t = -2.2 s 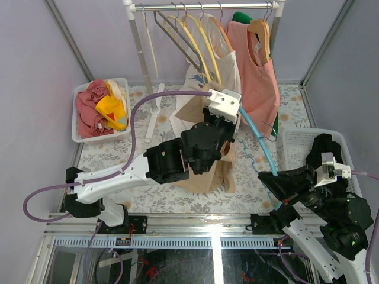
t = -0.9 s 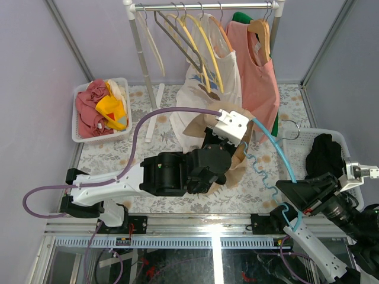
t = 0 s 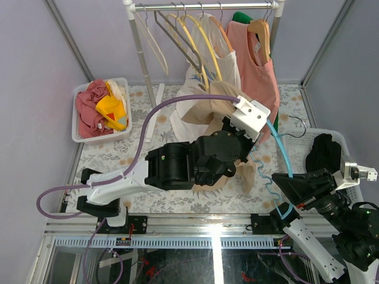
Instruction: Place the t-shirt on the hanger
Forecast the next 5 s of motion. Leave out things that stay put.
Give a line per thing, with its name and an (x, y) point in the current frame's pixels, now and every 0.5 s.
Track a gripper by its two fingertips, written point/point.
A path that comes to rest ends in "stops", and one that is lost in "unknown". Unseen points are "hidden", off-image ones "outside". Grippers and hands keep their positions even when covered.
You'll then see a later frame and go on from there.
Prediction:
beige t-shirt: (221, 140) (228, 138) (234, 144) (230, 141) (232, 144) (235, 147) (228, 153) (211, 173) (197, 189) (187, 197) (182, 201)
blue hanger: (266, 148) (270, 151) (276, 159) (272, 154) (268, 150) (265, 151) (255, 158) (238, 177) (226, 191) (221, 198) (219, 198)
robot's left gripper: (255, 127)/(255, 127) (259, 134)/(259, 134) (257, 147)/(257, 147) (265, 148)/(265, 148) (275, 175)/(275, 175) (257, 171)/(267, 183) (217, 136)/(234, 158) (216, 146)/(229, 178) (218, 162)/(226, 195) (228, 184)/(229, 187) (225, 184)/(225, 186)
robot's right gripper: (273, 172)/(273, 171) (279, 175)/(279, 173) (286, 184)/(286, 182) (279, 177)/(280, 175) (276, 173)/(276, 171) (271, 172)/(272, 171) (265, 180)/(266, 178) (251, 198)/(250, 196) (249, 206)/(248, 204) (250, 211)/(248, 209) (249, 208)/(245, 199)

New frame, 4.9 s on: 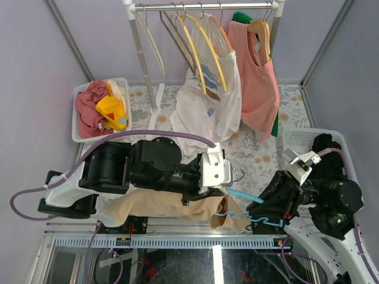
beige t-shirt: (181, 202) (189, 191) (196, 179) (203, 169) (205, 170) (203, 170) (195, 180) (184, 185) (185, 186) (193, 183) (198, 181)
blue hanger: (219, 201) (217, 174) (216, 147) (215, 125) (217, 127) (216, 128) (212, 145) (206, 157) (205, 159) (212, 155) (216, 154)
robot's left gripper: (227, 185)/(227, 187) (210, 173)/(211, 175) (215, 140)/(217, 141) (216, 115)/(218, 116) (220, 118)/(221, 119) (218, 120)/(220, 121) (215, 134)/(216, 135) (202, 146)/(203, 147) (201, 148)/(202, 149) (211, 143)/(212, 145) (215, 142)/(216, 144)
robot's right gripper: (249, 210)/(246, 205) (251, 180)/(254, 169) (249, 174)/(255, 169) (236, 164)/(242, 162) (234, 158)/(241, 158) (235, 157)/(240, 158) (239, 157)/(239, 157) (247, 158)/(247, 158) (251, 162)/(251, 162) (246, 168)/(246, 168) (248, 169)/(248, 169)

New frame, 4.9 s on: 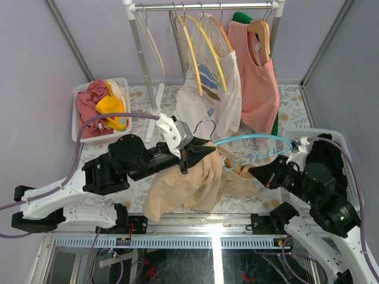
beige t-shirt: (198, 182) (202, 179) (207, 177) (210, 177) (212, 180) (208, 181) (202, 182) (202, 181) (205, 180) (216, 179) (216, 181)
blue hanger: (216, 154) (214, 151) (212, 148) (208, 148) (204, 154) (203, 157) (200, 157) (202, 157) (204, 158) (205, 160) (207, 163)
robot's left gripper: (215, 142)/(216, 144) (218, 139)/(219, 141) (209, 135)/(210, 137) (205, 133)/(206, 135) (202, 145)/(203, 147) (205, 152)/(206, 154) (198, 150)/(199, 151) (201, 147)/(201, 149) (202, 147)/(203, 148) (204, 149)/(205, 151) (206, 153)/(207, 155)
robot's right gripper: (248, 168)/(248, 168) (257, 171)/(257, 171) (263, 173)/(263, 173) (268, 167)/(268, 167) (276, 162)/(276, 162) (286, 153)/(286, 153) (269, 161)/(269, 161) (258, 167)/(258, 167) (270, 163)/(270, 163) (289, 153)/(289, 153) (293, 150)/(293, 150)

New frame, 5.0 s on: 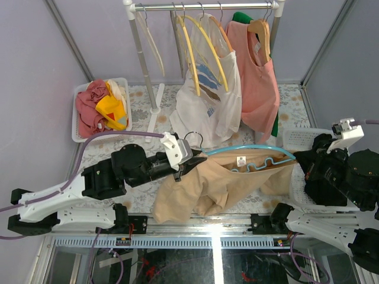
beige t-shirt: (216, 182) (216, 183) (219, 183) (225, 183) (218, 181) (207, 187) (207, 186) (214, 176) (208, 180) (202, 186) (198, 194)
blue hanger: (207, 163) (208, 164) (208, 165) (208, 166) (207, 159) (210, 165) (207, 166) (204, 158) (203, 161) (200, 167) (192, 173)
robot's left gripper: (207, 153)/(207, 155) (206, 152)/(207, 154) (205, 155)/(206, 157) (204, 158)/(205, 159) (203, 148)/(204, 149) (202, 150)/(203, 152) (207, 164)/(208, 165) (202, 145)/(203, 146) (208, 143)/(209, 144) (203, 158)/(204, 160) (192, 163)/(193, 165)
robot's right gripper: (293, 150)/(293, 150) (293, 156)/(293, 156) (288, 156)/(288, 156) (278, 154)/(278, 154) (268, 149)/(268, 149) (259, 150)/(259, 150) (235, 152)/(235, 152) (254, 132)/(254, 132) (233, 136)/(236, 134) (231, 168)/(237, 154) (248, 160)/(257, 146)

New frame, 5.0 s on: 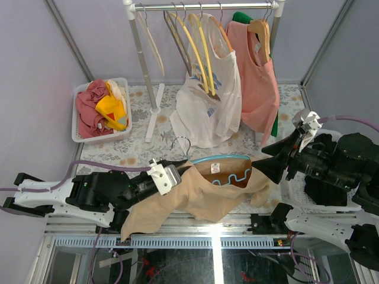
beige t-shirt: (198, 195) (191, 200) (189, 202) (188, 204) (190, 204) (194, 200) (205, 194) (213, 194) (211, 193) (212, 190) (211, 185)
blue hanger: (192, 174) (187, 180) (185, 184) (185, 186) (189, 186) (193, 182) (201, 175) (201, 173) (202, 172) (203, 168) (201, 161)
robot's left gripper: (192, 164)/(193, 165) (187, 170)/(188, 172) (187, 174)/(188, 176) (186, 175)/(186, 176) (191, 176)/(191, 178) (187, 156)/(192, 165) (196, 137)/(206, 146) (201, 141)/(212, 148) (207, 142)/(219, 149) (215, 130)/(215, 130) (216, 124)/(216, 125)
robot's right gripper: (249, 161)/(259, 148) (255, 177)/(263, 163) (250, 185)/(251, 180) (243, 188)/(244, 184) (234, 186)/(234, 184) (244, 179)/(245, 177) (248, 177)/(249, 175) (246, 176)/(247, 174) (246, 175)/(247, 173) (245, 173)/(246, 171) (242, 162)/(245, 156)

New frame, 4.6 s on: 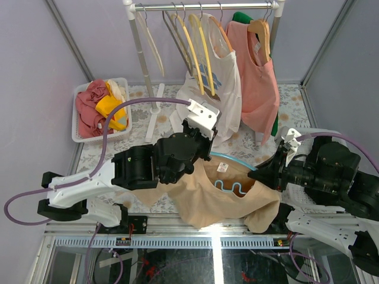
beige t-shirt: (213, 189) (210, 183) (207, 179) (205, 177) (205, 176) (206, 175) (210, 170) (218, 158) (214, 170) (207, 178) (203, 183)
blue hanger: (204, 167) (199, 159) (197, 154) (196, 151) (197, 149) (197, 148) (199, 144) (204, 137) (205, 150) (203, 160) (201, 166)
robot's left gripper: (217, 129)/(218, 130) (214, 125)/(214, 126) (209, 126)/(209, 126) (207, 122)/(207, 123) (208, 121)/(208, 121) (209, 121)/(209, 121) (211, 116)/(211, 116) (220, 102)/(220, 102) (225, 121)/(225, 121) (220, 141)/(220, 141) (216, 138)/(216, 138)
robot's right gripper: (246, 171)/(247, 169) (239, 158)/(244, 149) (251, 157)/(256, 152) (244, 155)/(253, 150) (239, 144)/(250, 140) (243, 137)/(246, 136) (243, 129)/(243, 129) (250, 119)/(250, 119) (243, 143)/(243, 143) (228, 165)/(228, 165) (218, 166)/(220, 160)

